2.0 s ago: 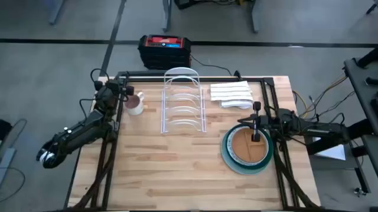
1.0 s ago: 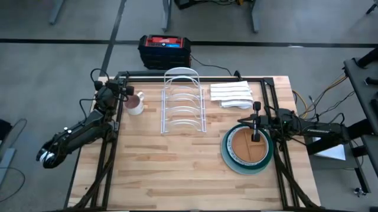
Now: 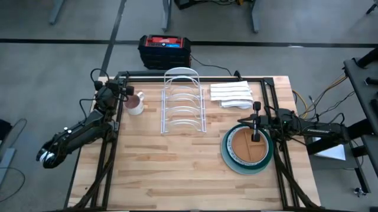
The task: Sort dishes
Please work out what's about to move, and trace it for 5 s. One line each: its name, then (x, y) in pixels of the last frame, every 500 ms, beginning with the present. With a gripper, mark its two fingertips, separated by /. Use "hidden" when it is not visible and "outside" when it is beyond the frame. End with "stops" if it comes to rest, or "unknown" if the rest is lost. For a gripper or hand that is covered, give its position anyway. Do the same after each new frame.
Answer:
robot's left gripper: (118, 75)/(118, 75) (118, 75)/(118, 75) (118, 75)/(118, 75) (118, 75)/(118, 75) (118, 75)/(118, 75) (118, 75)/(118, 75) (126, 75)/(126, 75) (135, 89)/(135, 89) (139, 96)/(139, 96) (141, 97)/(141, 97) (142, 97)/(142, 97)
robot's right gripper: (238, 121)/(238, 121) (238, 121)/(238, 121) (238, 121)/(238, 121) (238, 121)/(238, 121) (238, 121)/(238, 121) (238, 121)/(238, 121) (238, 121)/(238, 121) (238, 120)/(238, 120) (240, 112)/(240, 112) (237, 117)/(237, 117) (235, 127)/(235, 124)

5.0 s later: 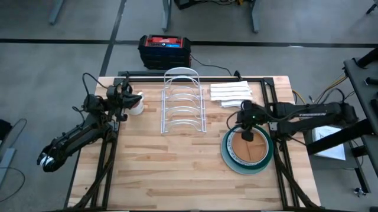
brown wooden plate: (249, 145) (249, 145) (249, 145) (246, 147) (241, 148) (242, 147) (245, 146) (247, 145) (248, 145) (244, 145) (242, 147)
robot's right gripper: (235, 127)/(235, 124) (235, 134)/(235, 130) (236, 135)/(236, 132) (236, 134)/(236, 134) (235, 131)/(235, 131) (246, 127)/(246, 127) (240, 131)/(240, 127) (241, 131)/(241, 127) (240, 131)/(241, 127) (240, 131)/(240, 130) (242, 129)/(242, 129)

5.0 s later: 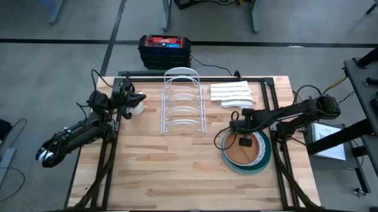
brown wooden plate: (242, 147) (245, 143) (233, 128) (220, 113) (206, 104) (195, 106) (192, 109) (191, 111) (190, 113) (190, 116) (191, 119)
robot's right gripper: (242, 129)/(242, 129) (247, 125)/(247, 125) (247, 120)/(247, 120) (240, 95)/(240, 95) (224, 96)/(224, 96) (214, 98)/(214, 98) (210, 101)/(210, 101) (207, 104)/(207, 104) (206, 105)/(206, 105) (206, 107)/(206, 107) (205, 109)/(206, 109)

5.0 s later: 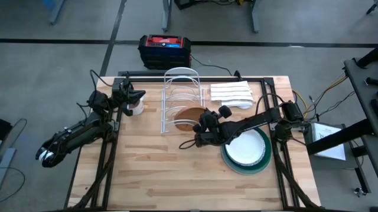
brown wooden plate: (191, 119) (190, 120) (189, 121) (188, 121) (188, 121) (186, 121) (184, 122) stops
robot's right gripper: (205, 109)/(206, 109) (203, 110)/(206, 108) (199, 112)/(204, 109) (195, 112)/(202, 106) (214, 117)/(216, 115) (205, 116)/(205, 116) (200, 116)/(200, 116) (199, 113)/(199, 113) (221, 119)/(221, 119) (243, 125)/(243, 125) (253, 132)/(256, 131)

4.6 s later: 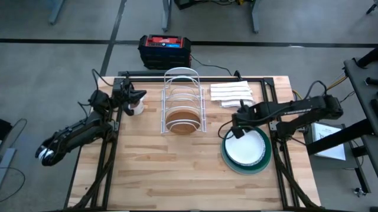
robot's right gripper: (246, 128)/(247, 128) (254, 133)/(256, 131) (254, 134)/(258, 132) (254, 134)/(257, 132) (247, 135)/(248, 135) (254, 140)/(254, 140) (247, 156)/(247, 156) (252, 150)/(254, 149) (258, 142)/(263, 142) (260, 141)/(266, 140) (258, 143)/(263, 142)

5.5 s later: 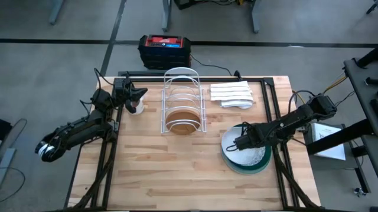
white plate: (240, 145) (238, 145) (236, 145) (239, 145) (243, 145) (244, 145) (243, 144) (239, 142) (237, 140) (232, 131) (225, 120)
robot's right gripper: (253, 145)/(256, 145) (252, 143)/(253, 143) (254, 142)/(254, 142) (254, 142)/(256, 141) (255, 141)/(260, 141) (254, 143)/(262, 142) (254, 143)/(258, 142) (258, 141)/(258, 141) (254, 133)/(254, 133) (251, 126)/(251, 126) (239, 102)/(239, 102)

